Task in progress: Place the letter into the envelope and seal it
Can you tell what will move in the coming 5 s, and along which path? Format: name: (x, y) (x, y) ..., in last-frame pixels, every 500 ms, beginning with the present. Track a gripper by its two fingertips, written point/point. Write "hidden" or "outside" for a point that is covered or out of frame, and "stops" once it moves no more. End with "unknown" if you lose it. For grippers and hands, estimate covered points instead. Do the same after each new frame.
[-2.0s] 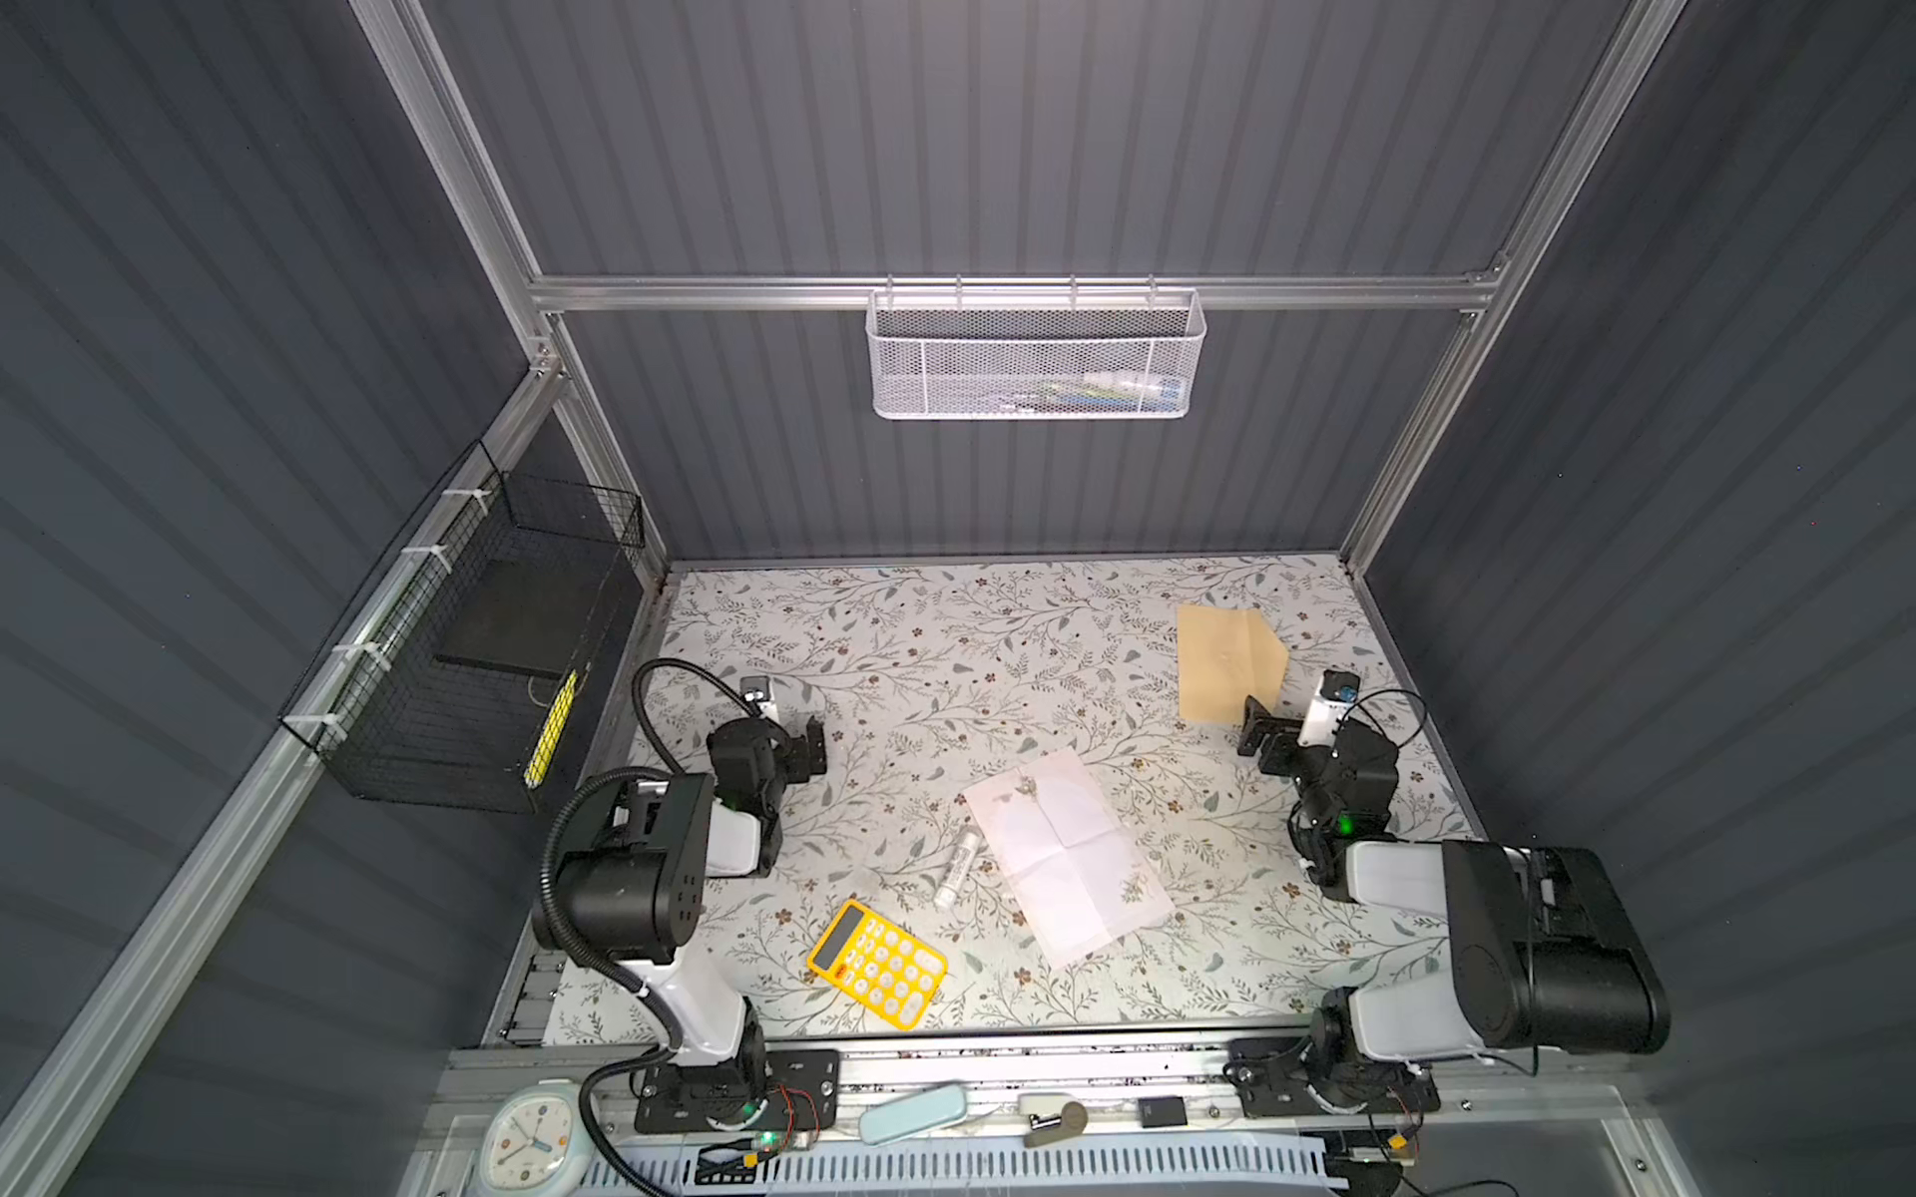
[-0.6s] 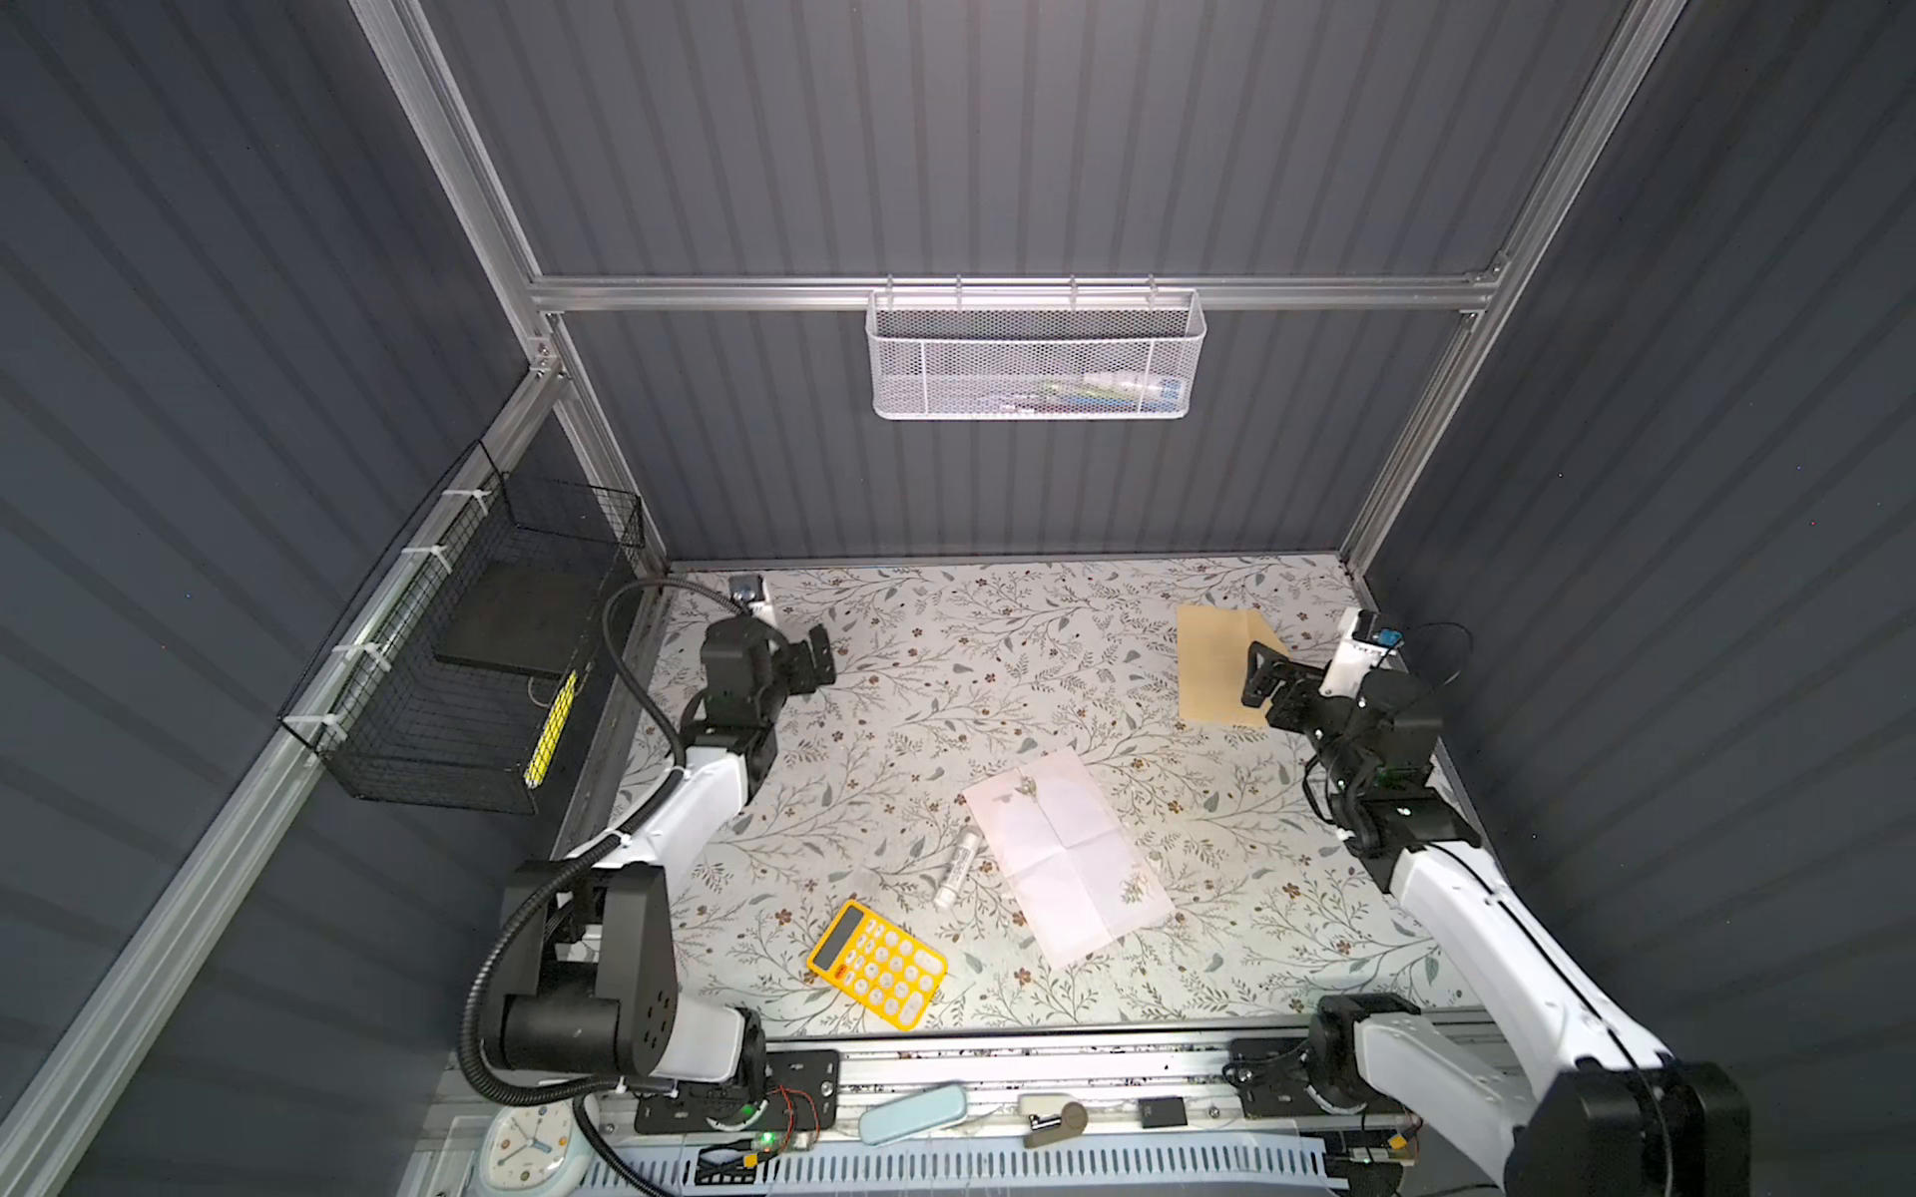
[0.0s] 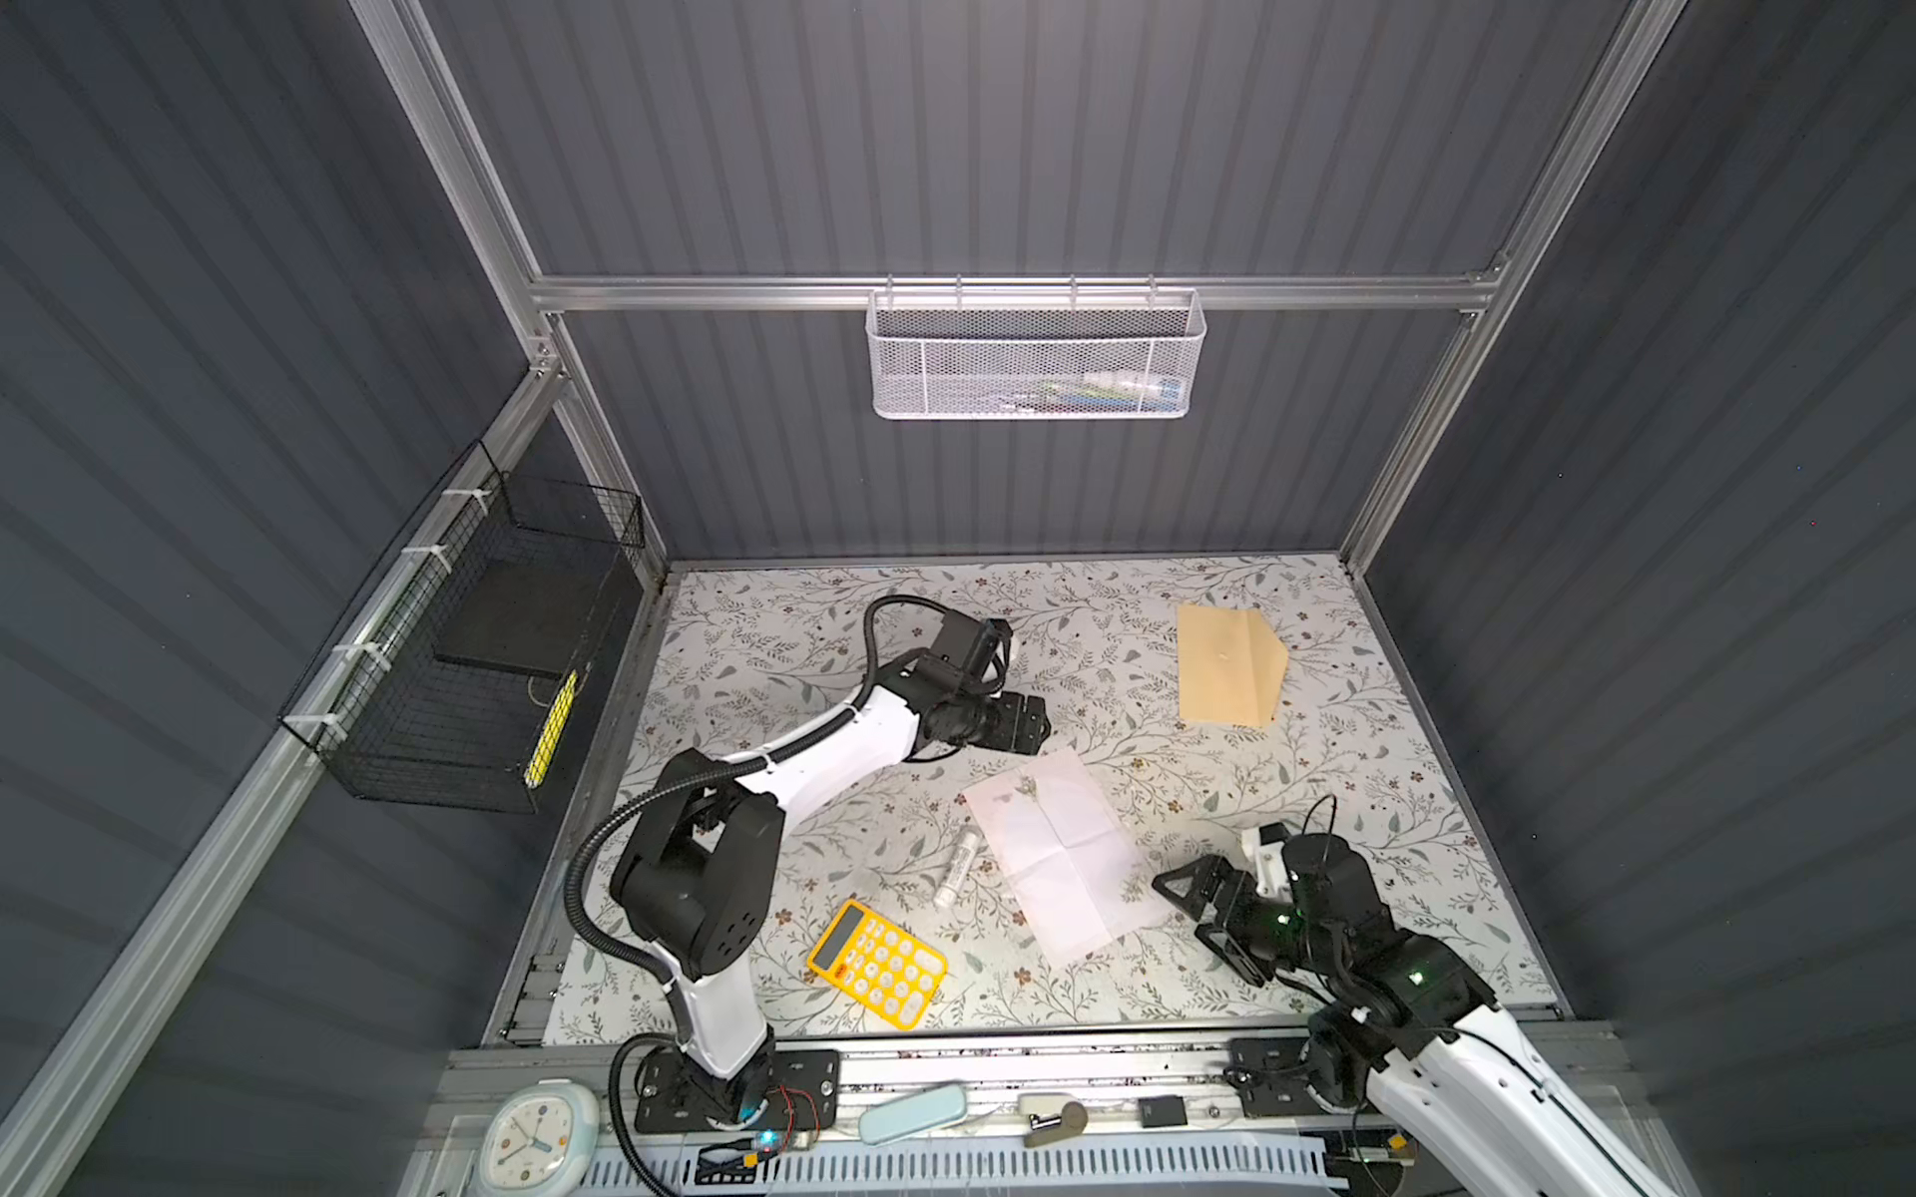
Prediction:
pale pink paper letter: (1069, 856) (1069, 856) (1062, 855) (1049, 849) (1034, 846) (1018, 844) (1009, 847) (1006, 841) (1001, 836) (1000, 833) (992, 822)
white glue stick: (958, 868) (958, 868) (958, 868) (951, 866) (943, 865) (934, 865) (928, 862) stops
robot's left gripper: (988, 722)/(1045, 729) (1036, 762)/(1063, 770) (1032, 793)/(1039, 795) (1024, 791)/(1024, 791) (1019, 790)/(1019, 790) (1021, 794)/(1021, 794) (1030, 805)/(1030, 805) (1010, 771)/(1024, 767) (953, 738)/(964, 737) (942, 775)/(942, 775) (948, 782)/(948, 782)
robot's right gripper: (1154, 880)/(1192, 927) (1146, 894)/(1180, 937) (1122, 862)/(1152, 897) (1097, 829)/(1132, 868) (1080, 826)/(1113, 866) (1064, 807)/(1095, 847) (1070, 803)/(1099, 844) (1098, 791)/(1134, 834) (1064, 863)/(1107, 907) (1035, 844)/(1074, 888) (1025, 810)/(1061, 852)

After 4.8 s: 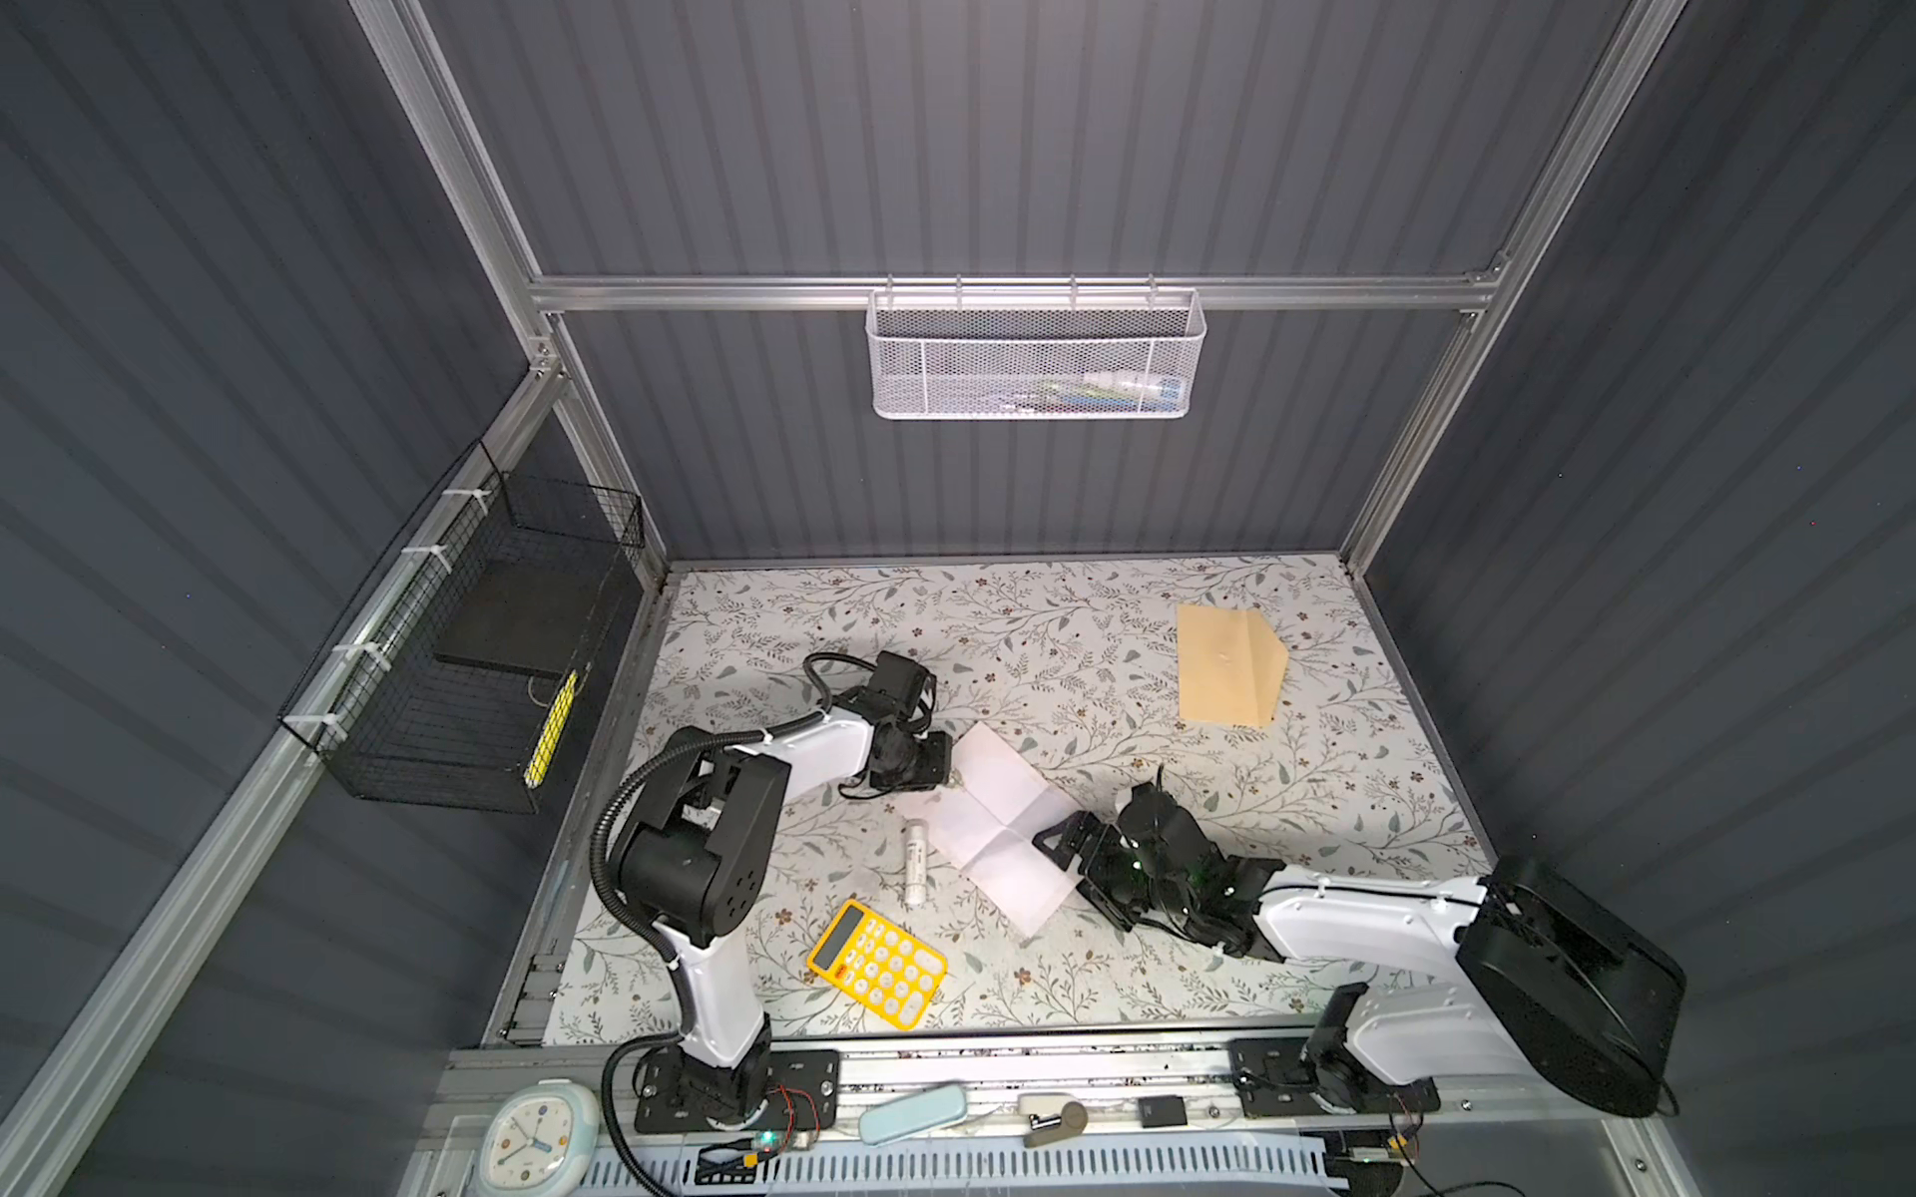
white glue stick: (913, 865) (915, 865) (916, 865) (916, 865) (911, 865) (882, 868) stops
robot's left gripper: (943, 779)/(943, 779) (948, 784)/(948, 784) (951, 785)/(951, 785) (952, 785)/(952, 785) (931, 775)/(954, 771) (888, 699)/(942, 682) (977, 781)/(980, 780) (999, 837)/(999, 837) (997, 854)/(997, 854) stops
robot's right gripper: (1031, 835)/(1070, 878) (1010, 783)/(1045, 822) (977, 746)/(1010, 784) (974, 749)/(1007, 789) (979, 760)/(1012, 800) (981, 758)/(1015, 799) (1000, 771)/(1024, 800) (1013, 789)/(1020, 797) (1020, 781)/(1022, 784) (1007, 818)/(1008, 819) (1010, 838)/(1010, 838)

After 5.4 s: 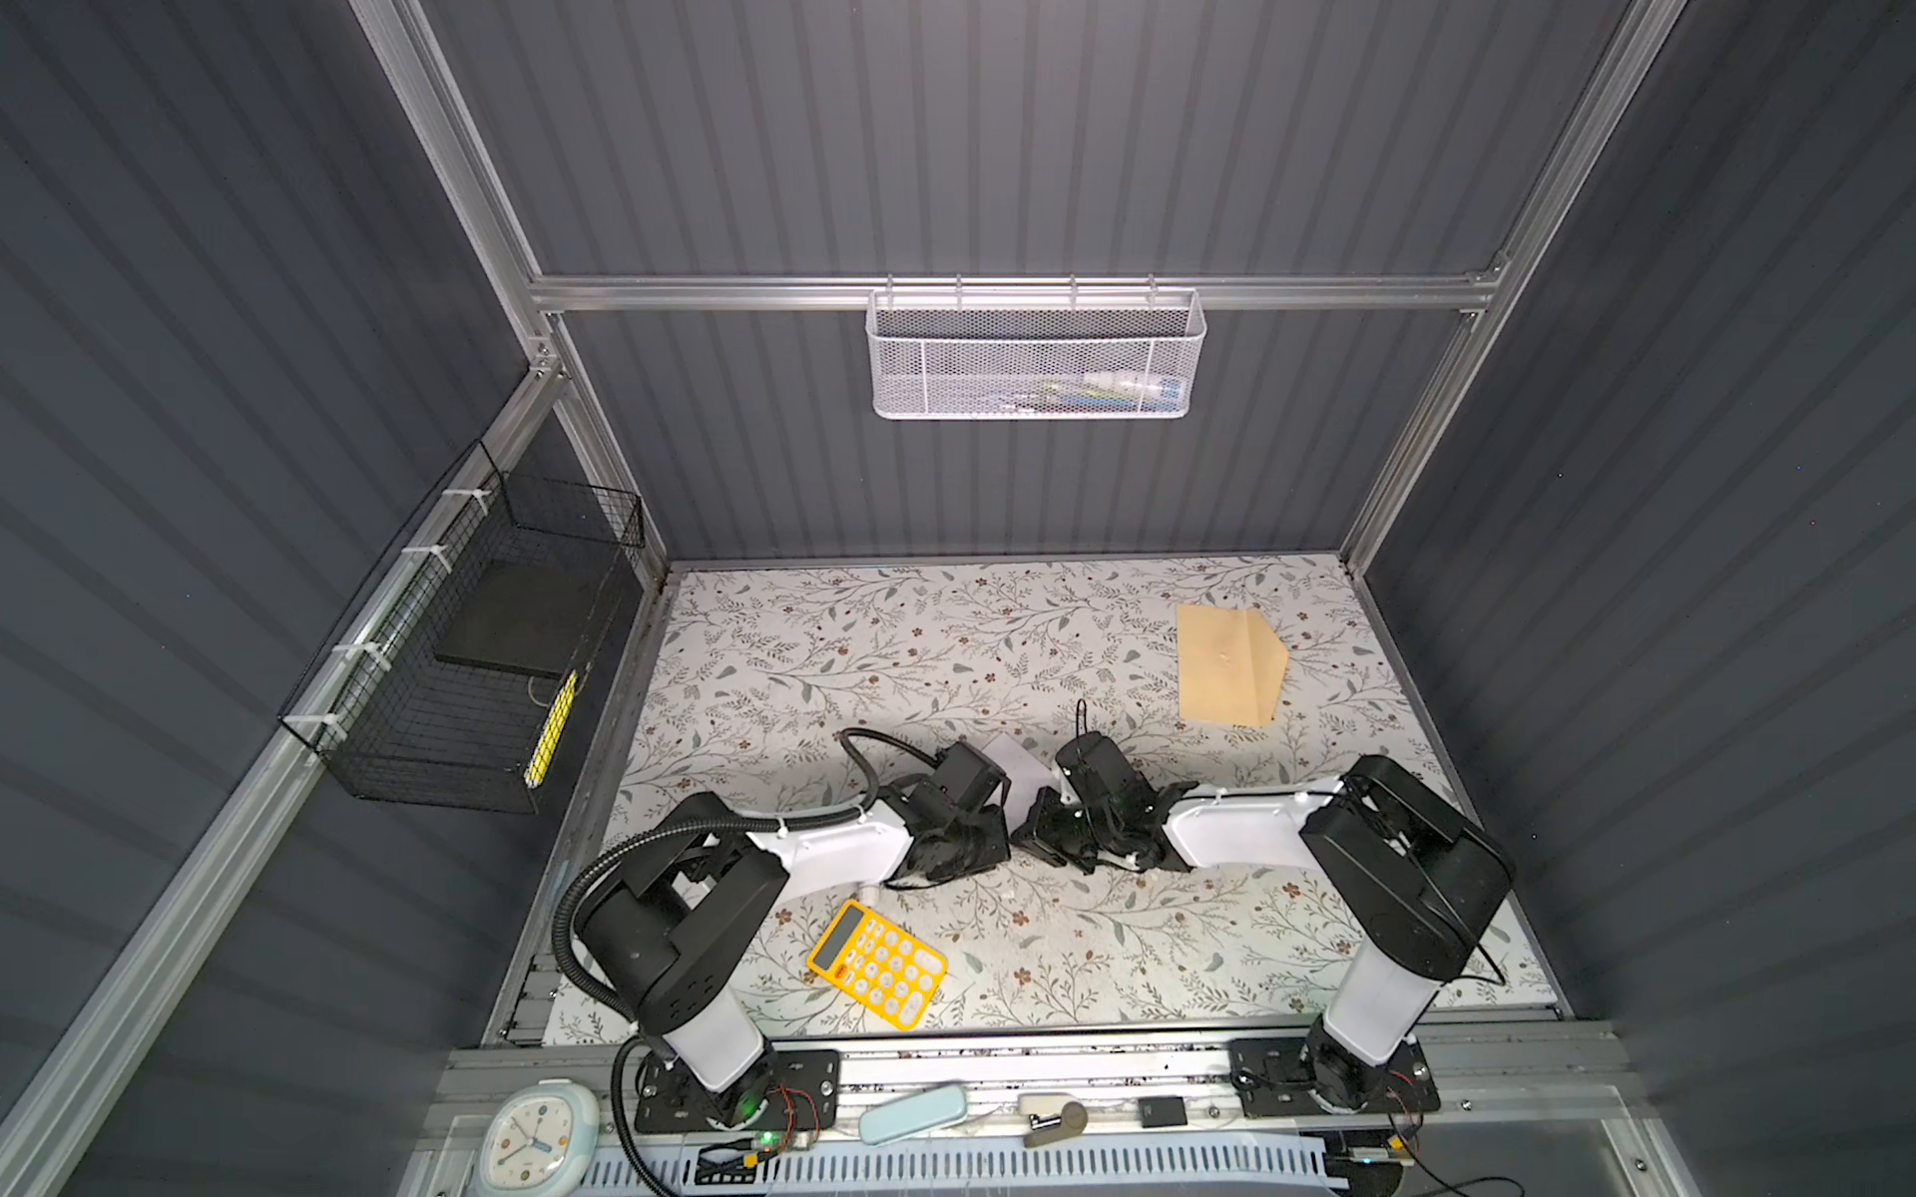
robot's left gripper: (997, 854)/(997, 854) (999, 854)/(999, 854) (999, 855)/(999, 855) (1000, 854)/(1000, 854) (1000, 854)/(1000, 854) (1000, 854)/(1000, 854) (1000, 855)/(1000, 855) (996, 861)/(996, 861) (980, 877)/(980, 877) (960, 890)/(960, 890) (957, 768)/(986, 762)
robot's right gripper: (1007, 836)/(1008, 836) (1002, 832)/(1003, 833) (1014, 822)/(1014, 822) (1029, 808)/(1029, 808) (1053, 789)/(1053, 789) (1080, 772)/(1081, 772) (1020, 789)/(1020, 789) (1026, 814)/(1026, 815) (1028, 811)/(1029, 811) (1033, 809)/(1033, 809) (1038, 778)/(1066, 796)

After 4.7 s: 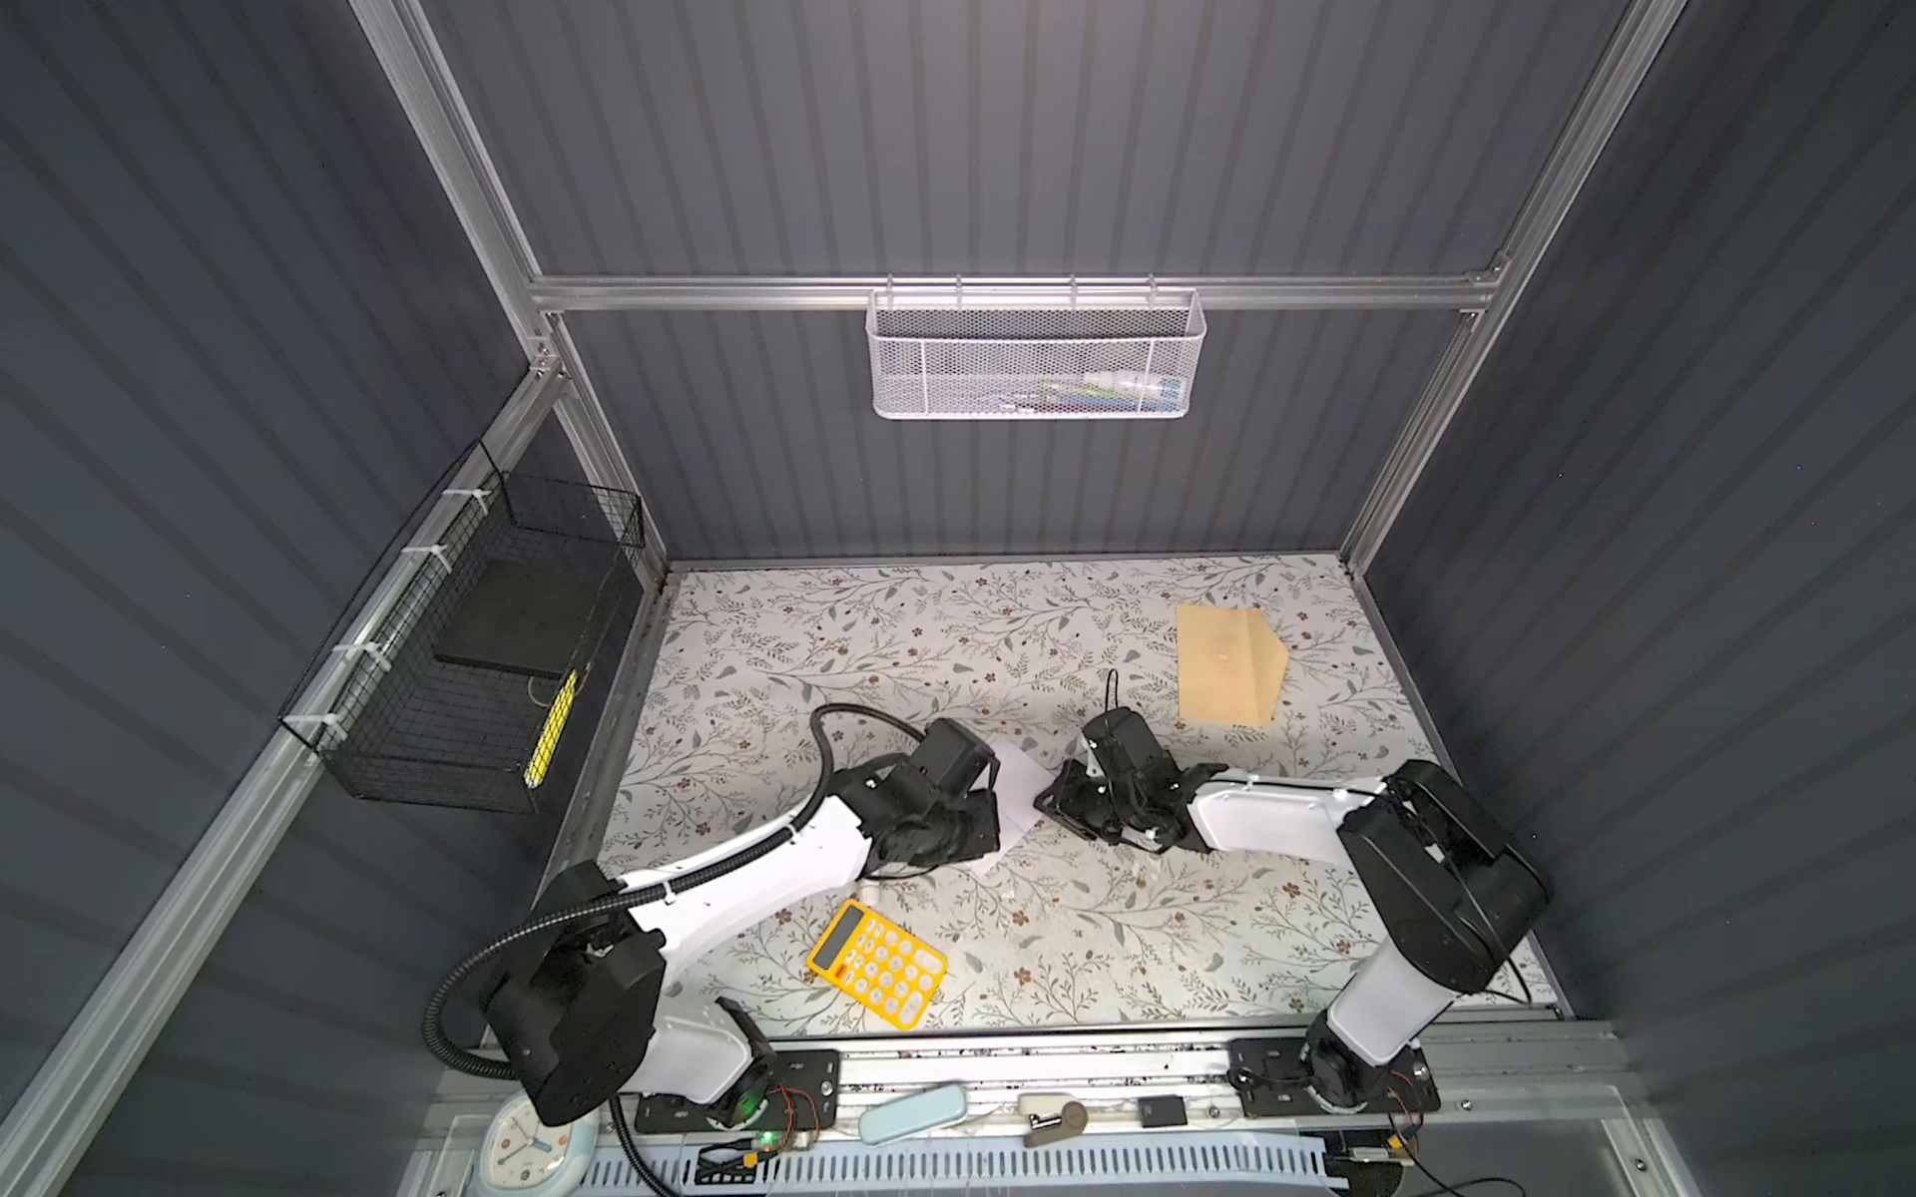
robot's left gripper: (988, 836)/(988, 836) (941, 782)/(970, 777) (946, 802)/(958, 800) (944, 804)/(946, 804) (947, 801)/(947, 801) (952, 796)/(952, 796) stops
robot's right gripper: (1033, 798)/(1043, 805) (1056, 803)/(1088, 825) (1059, 789)/(1088, 813) (1041, 766)/(1065, 791) (1036, 762)/(1055, 783) (1032, 773)/(1052, 791) (1019, 780)/(1041, 796) (1001, 783)/(1028, 798) (992, 773)/(1015, 787) (988, 771)/(1005, 783) (989, 777)/(995, 782)

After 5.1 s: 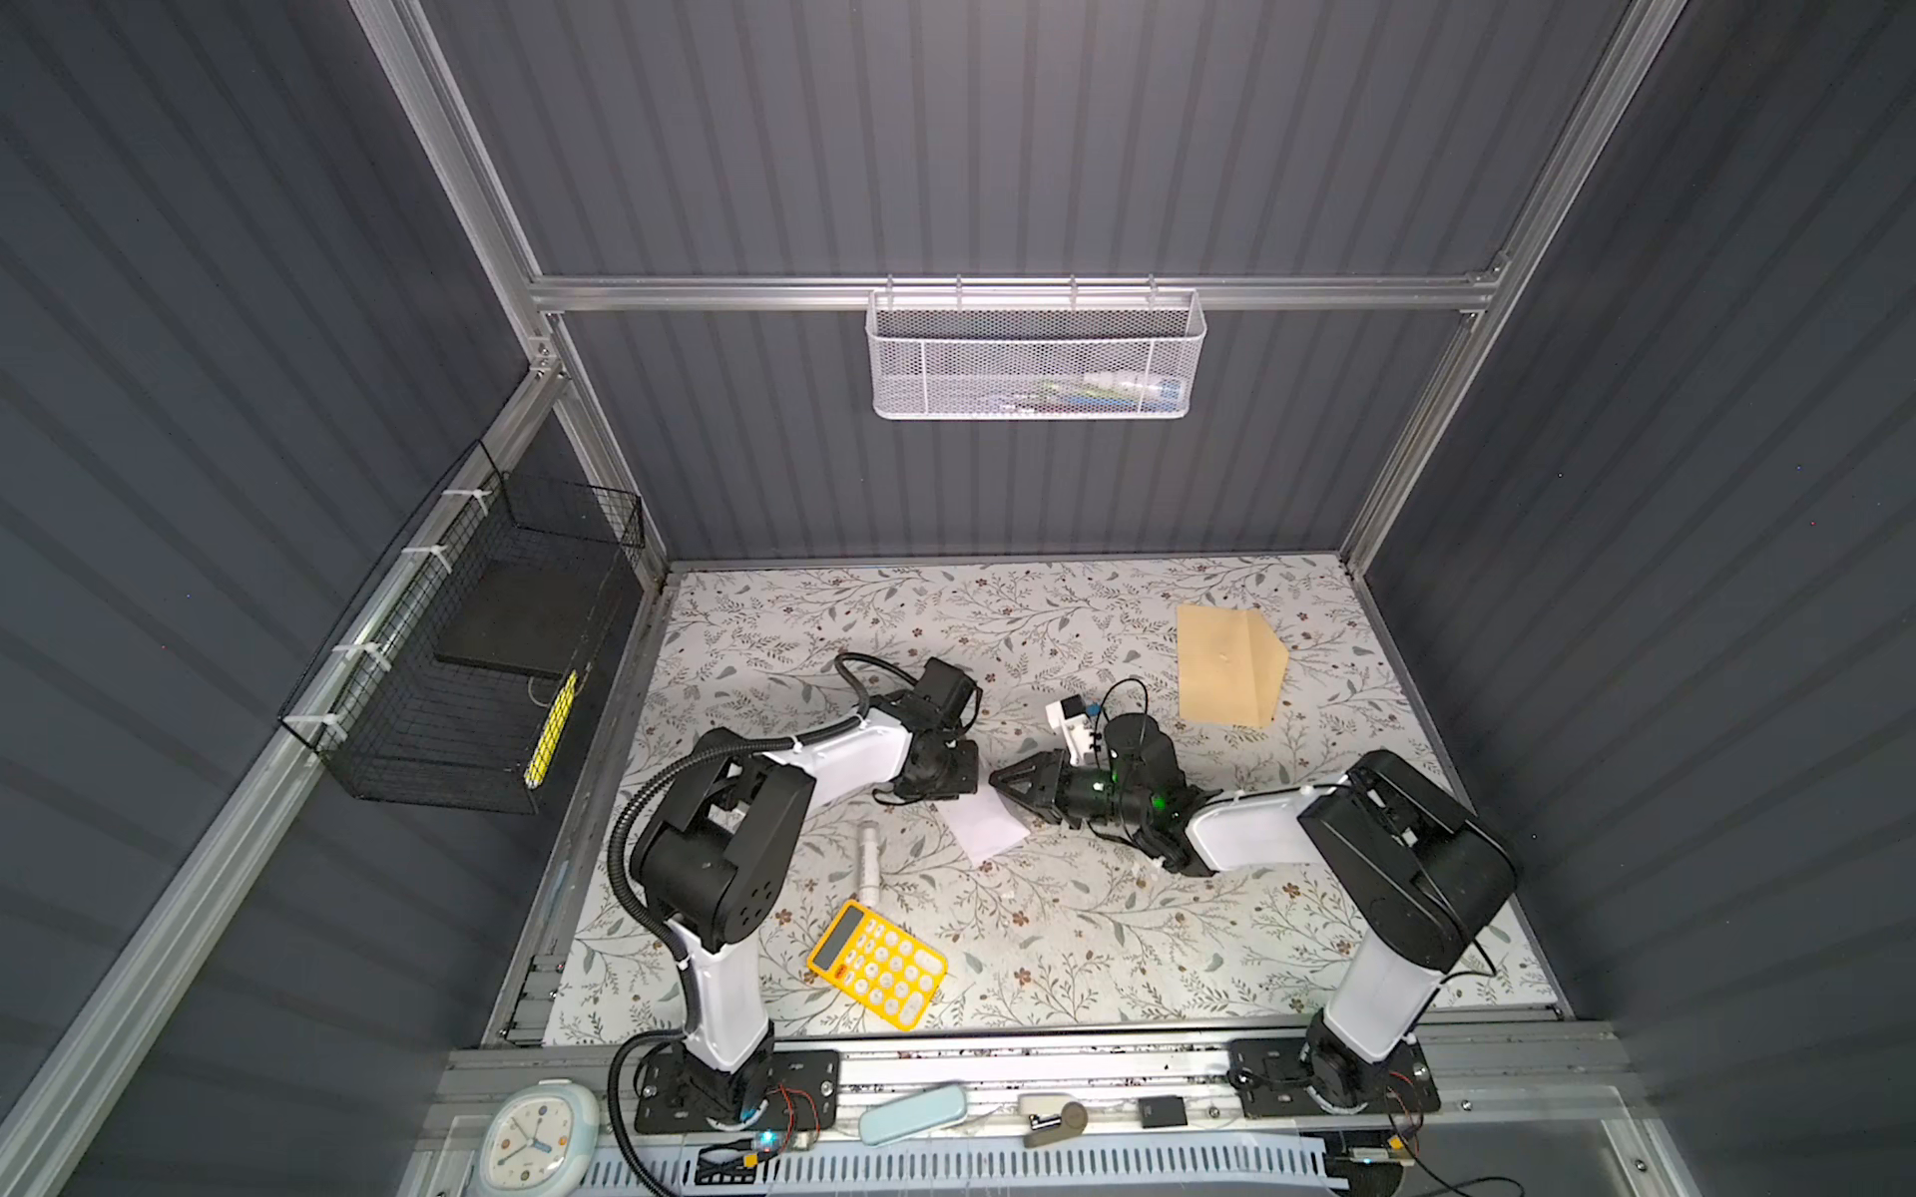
robot's left gripper: (958, 788)/(958, 788) (958, 788)/(958, 788) (958, 789)/(958, 789) (959, 791)/(959, 791) (959, 791)/(959, 791) (959, 792)/(959, 792) (960, 791)/(960, 791) (962, 790)/(962, 790) (932, 789)/(966, 785) (957, 745)/(982, 741) (976, 795)/(978, 794)
robot's right gripper: (989, 777)/(994, 782) (991, 791)/(992, 792) (991, 821)/(992, 822) (994, 820)/(998, 823) (1004, 785)/(1008, 788) (992, 771)/(995, 774) (985, 790)/(987, 792) (983, 804)/(985, 806) stops

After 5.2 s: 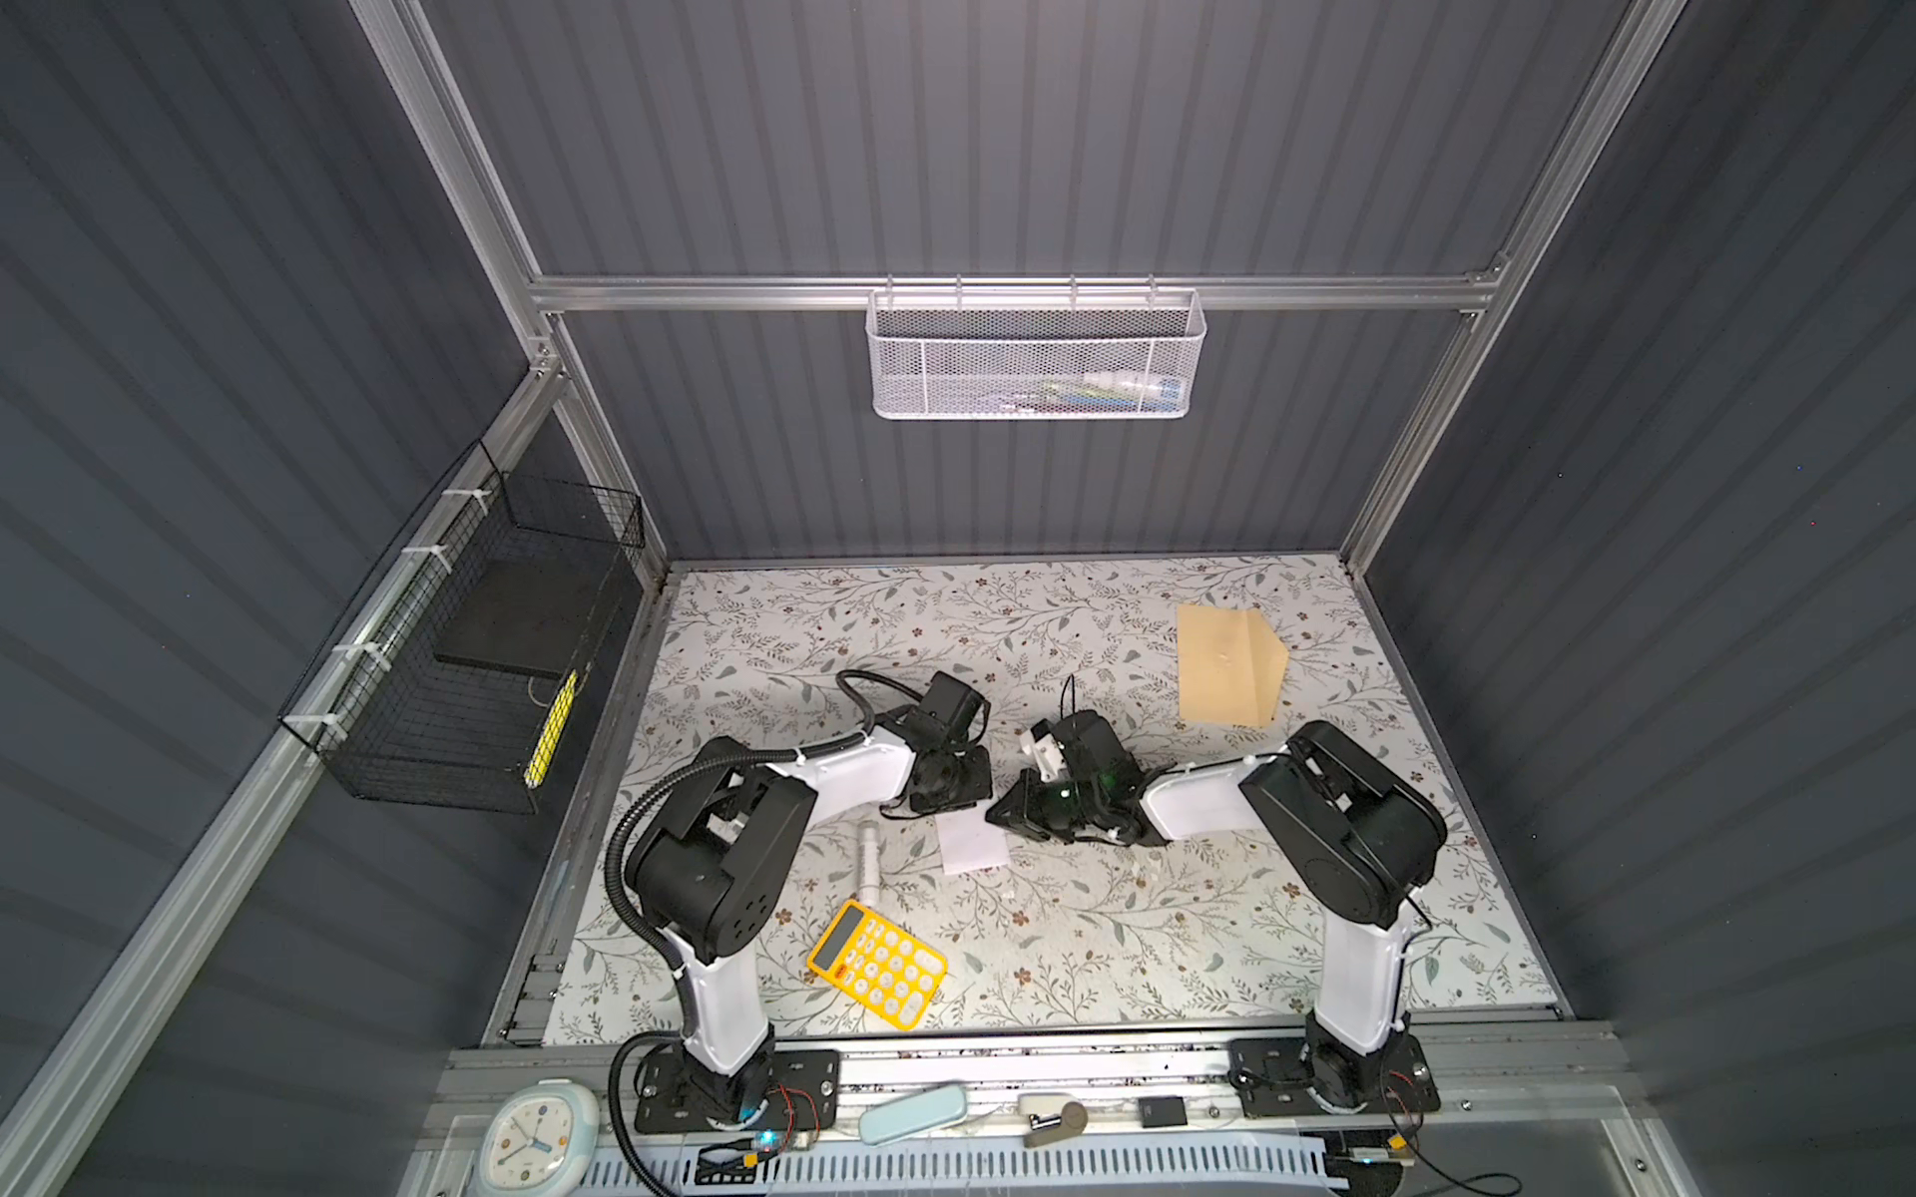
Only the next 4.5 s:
robot's left gripper: (975, 795)/(975, 795) (974, 794)/(974, 794) (991, 792)/(994, 791) (999, 795)/(999, 795) (999, 803)/(999, 803) (1001, 794)/(1001, 794) (986, 763)/(986, 763) (1003, 757)/(1003, 757) (997, 797)/(997, 797) (984, 799)/(984, 799)

